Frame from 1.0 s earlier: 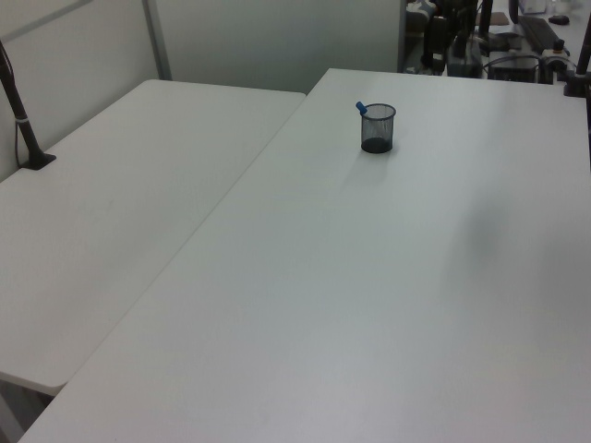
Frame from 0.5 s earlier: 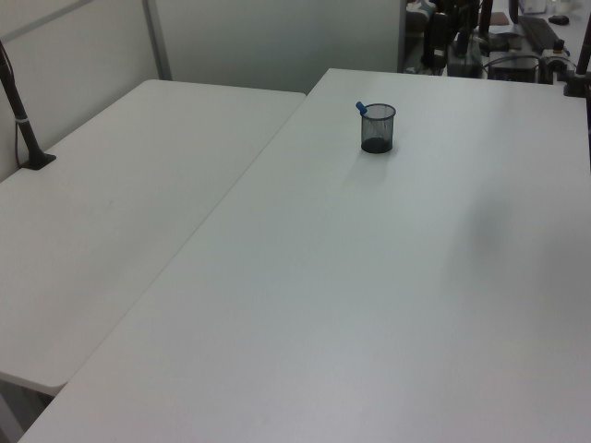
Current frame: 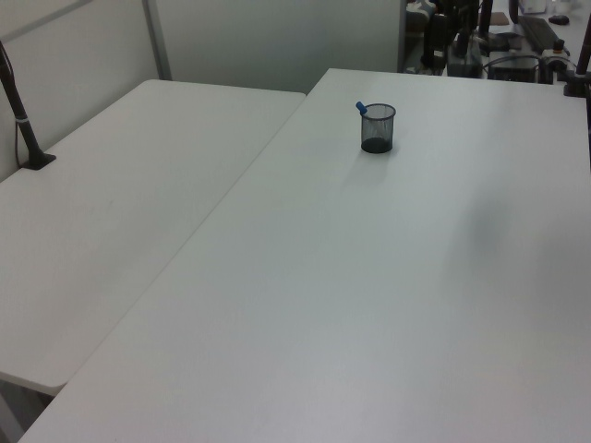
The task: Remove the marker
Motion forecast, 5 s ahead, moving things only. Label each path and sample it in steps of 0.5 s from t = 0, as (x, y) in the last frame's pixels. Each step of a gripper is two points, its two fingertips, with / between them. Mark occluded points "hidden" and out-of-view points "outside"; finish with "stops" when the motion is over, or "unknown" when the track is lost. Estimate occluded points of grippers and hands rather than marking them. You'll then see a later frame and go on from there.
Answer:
white marker with blue cap: (373, 125) (373, 125) (373, 125) (373, 125) (373, 125) (373, 125) (373, 125) (373, 125) (373, 125) (373, 125) (374, 110)
gripper: (460, 54)/(441, 67) (462, 54)/(441, 67) (451, 53)/(428, 62) (420, 53)/(396, 60) (399, 77)/(380, 88) (381, 86)/(366, 98) (368, 92)/(355, 106) (363, 97)/(353, 110) (362, 100)/(355, 112) (360, 104)/(357, 108) (360, 88)/(357, 93)

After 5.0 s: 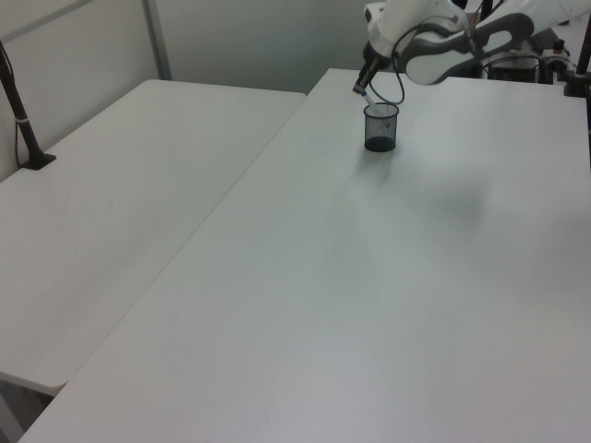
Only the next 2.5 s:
white marker with blue cap: (374, 109) (371, 64) (383, 95) (410, 161) (434, 208) (442, 226)
gripper: (359, 86)/(356, 90) (361, 38)/(358, 41) (358, 55)/(354, 57) (380, 139)/(376, 142) (408, 199)/(405, 203) (412, 224)/(410, 229)

